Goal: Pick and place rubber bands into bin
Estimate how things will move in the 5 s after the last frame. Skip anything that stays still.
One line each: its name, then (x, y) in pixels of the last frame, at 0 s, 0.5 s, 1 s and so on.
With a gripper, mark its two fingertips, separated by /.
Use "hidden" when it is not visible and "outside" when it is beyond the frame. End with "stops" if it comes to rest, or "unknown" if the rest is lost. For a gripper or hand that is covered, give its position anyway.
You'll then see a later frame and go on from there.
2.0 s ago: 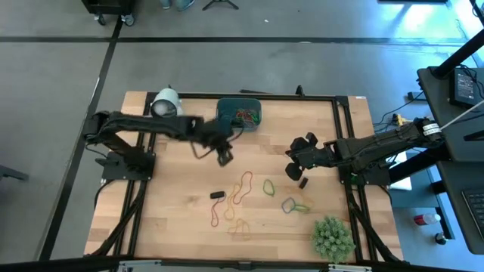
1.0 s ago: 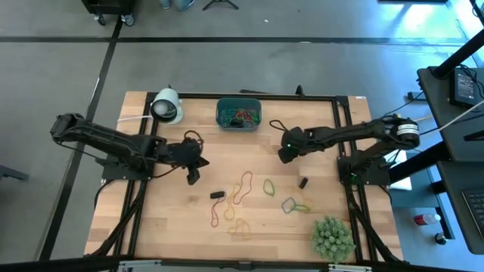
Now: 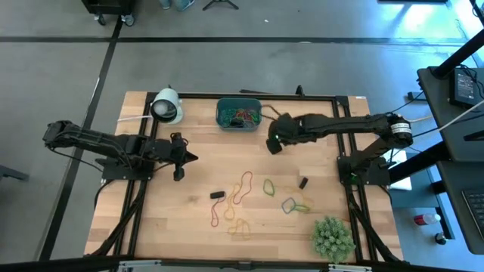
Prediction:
robot's left gripper: (198, 158)/(198, 158) (198, 155)/(199, 155) (197, 156)/(197, 156) (197, 157)/(197, 157) (202, 161)/(202, 161) (215, 179)/(215, 179) (218, 190)/(218, 194) (215, 192)/(216, 197) (216, 197)/(216, 197) (221, 170)/(221, 171) (229, 126)/(229, 126)
robot's right gripper: (284, 137)/(284, 137) (253, 105)/(253, 105) (239, 111)/(239, 111) (240, 115)/(245, 111) (242, 117)/(245, 113) (269, 160)/(269, 160) (291, 191)/(291, 191) (294, 198)/(294, 198) (295, 199)/(295, 199) (292, 193)/(292, 192) (286, 176)/(286, 176)

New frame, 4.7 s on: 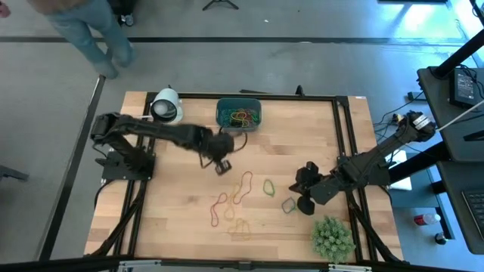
robot's left gripper: (224, 154)/(224, 154) (229, 118)/(229, 118) (233, 116)/(234, 119) (229, 112)/(231, 117) (236, 127)/(236, 127) (219, 166)/(219, 166) (208, 171)/(208, 171) (199, 170)/(199, 170) stops
robot's right gripper: (290, 189)/(290, 189) (284, 167)/(284, 166) (283, 158)/(283, 158) (283, 158)/(283, 158) (283, 158)/(283, 158) (282, 159)/(282, 159) (285, 171)/(285, 171) (301, 181)/(301, 181) (303, 187)/(311, 188) (299, 183)/(311, 184) (301, 186)/(302, 186)

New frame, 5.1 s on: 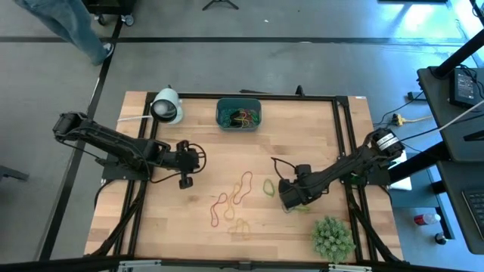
robot's left gripper: (200, 167)/(200, 167) (202, 165)/(202, 165) (202, 155)/(202, 155) (202, 150)/(202, 150) (201, 153)/(201, 153) (200, 161)/(200, 161) (200, 171)/(200, 171) (203, 182)/(203, 182) (217, 195)/(217, 195) (216, 200)/(219, 204) (216, 204)/(216, 205)
robot's right gripper: (301, 186)/(302, 186) (284, 157)/(284, 157) (255, 113)/(255, 113) (252, 119)/(253, 119) (250, 120)/(255, 117) (251, 112)/(253, 111) (249, 133)/(249, 133) (275, 173)/(275, 173) (288, 186)/(288, 186) stops

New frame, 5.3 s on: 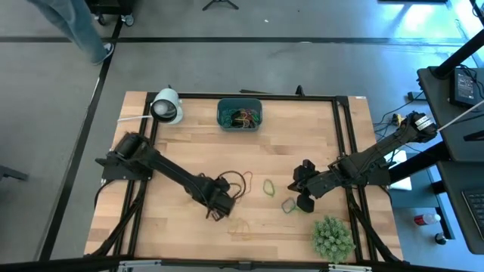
robot's left gripper: (212, 198)/(212, 198) (212, 158)/(212, 158) (233, 111)/(233, 111) (239, 102)/(239, 102) (236, 110)/(236, 111) (230, 98)/(233, 103) (226, 113)/(226, 113) (217, 143)/(217, 143) (201, 148)/(201, 148) (196, 150)/(196, 150) (196, 153)/(196, 153)
robot's right gripper: (289, 189)/(289, 189) (287, 182)/(287, 182) (281, 168)/(281, 168) (278, 156)/(278, 156) (277, 152)/(277, 152) (277, 152)/(277, 152) (277, 152)/(277, 152) (275, 153)/(275, 153) (276, 156)/(276, 156) (268, 176)/(271, 174) (271, 184)/(275, 182)

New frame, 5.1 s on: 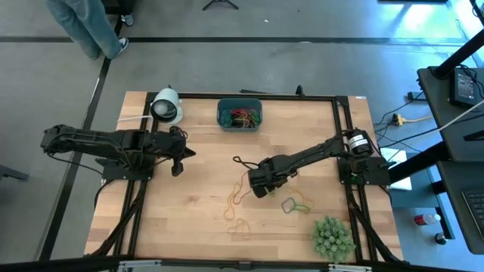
green rubber band: (268, 187) (269, 188) hidden hidden (253, 119) (253, 119) hidden hidden hidden (253, 117) (253, 117)
robot's left gripper: (196, 154)/(196, 154) (196, 154)/(196, 154) (198, 147)/(198, 147) (196, 140)/(196, 140) (195, 138)/(195, 138) (196, 141)/(197, 141) (197, 148)/(197, 148) (199, 154)/(199, 154) (213, 169)/(213, 169) (240, 180)/(240, 180) (248, 166)/(250, 170)
robot's right gripper: (272, 186)/(276, 183) (273, 185)/(273, 185) (265, 130)/(265, 130) (250, 104)/(250, 104) (250, 111)/(251, 110) (250, 115)/(254, 111) (247, 113)/(250, 110) (250, 124)/(251, 123) (260, 160)/(260, 160) (289, 183)/(289, 183) (298, 189)/(298, 189)

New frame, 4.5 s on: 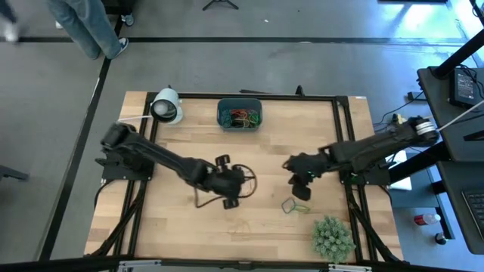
red rubber band: (244, 187) (244, 187) (244, 187) (243, 188) (243, 181) (243, 156) (244, 134) (244, 121) stops
robot's left gripper: (240, 180)/(240, 180) (248, 166)/(250, 170) (245, 169)/(247, 173) (244, 174)/(245, 176) (245, 165)/(245, 165) (244, 115)/(244, 115) (241, 107)/(241, 107) (239, 113)/(239, 115) (237, 101)/(240, 107) (229, 130)/(230, 132) (215, 168)/(215, 168)
robot's right gripper: (289, 183)/(289, 183) (298, 189)/(298, 189) (299, 192)/(299, 192) (297, 191)/(297, 191) (295, 188)/(295, 188) (294, 181)/(294, 181) (290, 165)/(291, 165) (290, 160)/(290, 160) stops

